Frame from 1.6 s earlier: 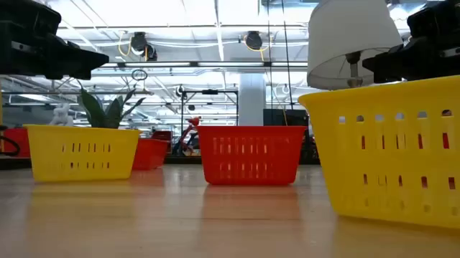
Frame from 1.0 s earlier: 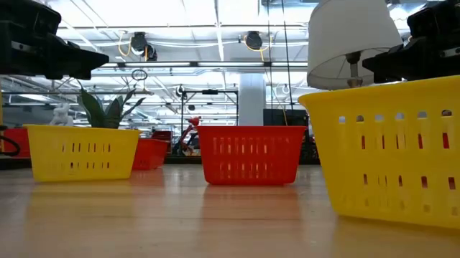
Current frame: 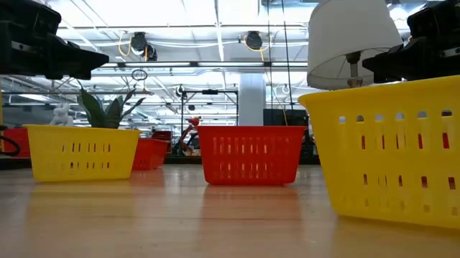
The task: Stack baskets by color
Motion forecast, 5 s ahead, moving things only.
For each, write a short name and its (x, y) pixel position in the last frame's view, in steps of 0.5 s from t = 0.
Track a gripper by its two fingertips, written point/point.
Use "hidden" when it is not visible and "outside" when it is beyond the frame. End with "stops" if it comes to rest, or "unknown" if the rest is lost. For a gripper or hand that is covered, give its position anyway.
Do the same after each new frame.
robot's left gripper: (107, 60)/(105, 59) (107, 60)/(105, 59) (107, 60)/(105, 59) (107, 60)/(105, 59) (107, 56)/(106, 56) (103, 13)/(103, 13) outside outside outside outside outside
robot's right gripper: (367, 77)/(367, 77) (367, 77)/(367, 77) (367, 77)/(367, 77) (367, 77)/(367, 77) (367, 76)/(367, 76) (366, 69)/(366, 69) (366, 66)/(366, 66) (366, 63)/(366, 63) (356, 5)/(356, 5) outside outside

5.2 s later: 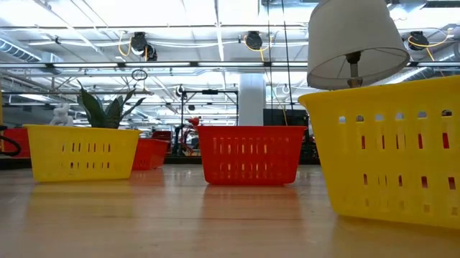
black plastic basket: hidden hidden hidden hidden hidden hidden hidden hidden (6, 142) (80, 82) (160, 27)
robot's left gripper: outside outside (120, 5)/(119, 4) (130, 48)/(127, 45) (20, 28)/outside outside outside outside outside outside (153, 26)/(152, 26)
robot's right gripper: outside outside outside outside (282, 9)/(282, 9) (281, 5)/(281, 5) (281, 4)/(281, 4) (280, 2)/(280, 2) (280, 2)/(280, 2) outside outside

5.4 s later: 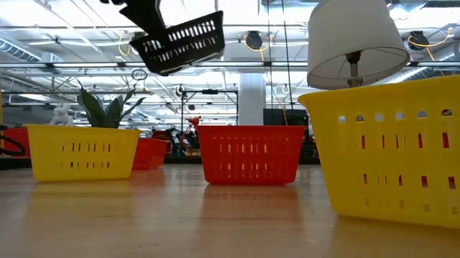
black plastic basket: (180, 44) (205, 52) (207, 53) (209, 53) (212, 54) (212, 55) (219, 51) (233, 43) (237, 37) (231, 33) (229, 32)
robot's left gripper: (171, 47)/(171, 48) (191, 57)/(191, 57) (192, 57)/(192, 57) (199, 50)/(199, 51) (205, 44)/(205, 45) (212, 28)/(210, 30) outside outside outside (180, 15)/(160, 17) (172, 23)/(171, 23)
robot's right gripper: outside (225, 19)/(230, 21) (229, 33)/(232, 33) (234, 49)/(236, 47) (238, 52)/(238, 52) (239, 54)/(239, 54) (249, 57)/(249, 57) (281, 29)/(281, 29) (285, 28)/(284, 28) (283, 25)/(283, 25) (279, 22)/(276, 22)

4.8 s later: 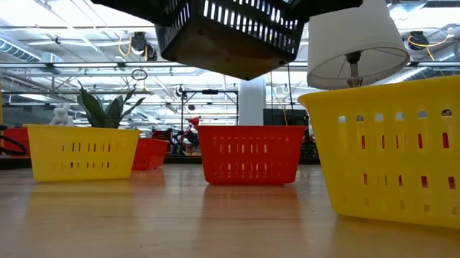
black plastic basket: (229, 31) (229, 33) (228, 35) (231, 21) (237, 59) (244, 119) (243, 134) hidden hidden hidden hidden
robot's left gripper: (176, 21)/(169, 22) (186, 27)/(185, 27) (206, 40)/(205, 41) (222, 22)/(222, 22) (232, 63)/(232, 63) (238, 117)/(238, 117) (236, 131)/(236, 131) (234, 133)/(234, 133) (233, 133)/(233, 134) stops
robot's right gripper: (282, 23)/(281, 23) (272, 4)/(264, 5) outside outside (318, 8)/(321, 20) outside/(336, 6) stops

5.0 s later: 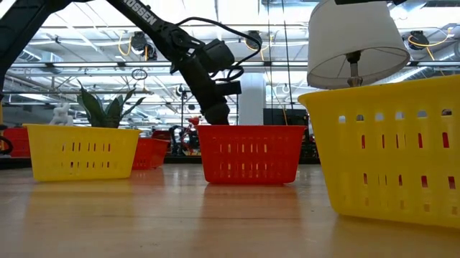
yellow plastic basket: (402, 152) (402, 152) (402, 152) (402, 152) (402, 152) (402, 152) (402, 152) (402, 152) (402, 147) (401, 138) (405, 141)
robot's left gripper: (230, 132)/(232, 136) (230, 131)/(233, 135) (230, 130)/(233, 134) (228, 129)/(232, 135) (228, 117)/(231, 121) (211, 57)/(210, 54) (165, 32)/(159, 25) (156, 29)/(148, 22) (159, 25)/(152, 17) stops
robot's right gripper: outside/(336, 6) outside/(336, 6) outside/(336, 6) outside/(336, 6) outside/(337, 10) outside/(351, 13) outside outside outside outside outside

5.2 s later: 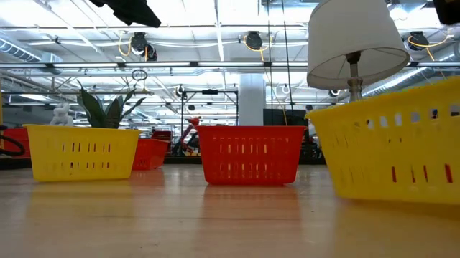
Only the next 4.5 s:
yellow plastic basket: (407, 143) (398, 85) (365, 21) (275, 3) (254, 20) (249, 44) (244, 75) (239, 89) (239, 101) (238, 112)
robot's left gripper: (160, 24)/(152, 17) (160, 24)/(152, 17) (160, 24)/(152, 17) (160, 24)/(152, 17) (161, 22)/(152, 17) (157, 28)/(148, 23) (155, 31)/(146, 26) (156, 32)/(147, 27) (157, 36)/(151, 29) (160, 37)/(153, 32)
robot's right gripper: outside outside outside outside outside (242, 31)/(242, 30) (239, 64)/(239, 64) (236, 79)/(236, 79) (233, 89)/(234, 89) (233, 101)/(233, 101)

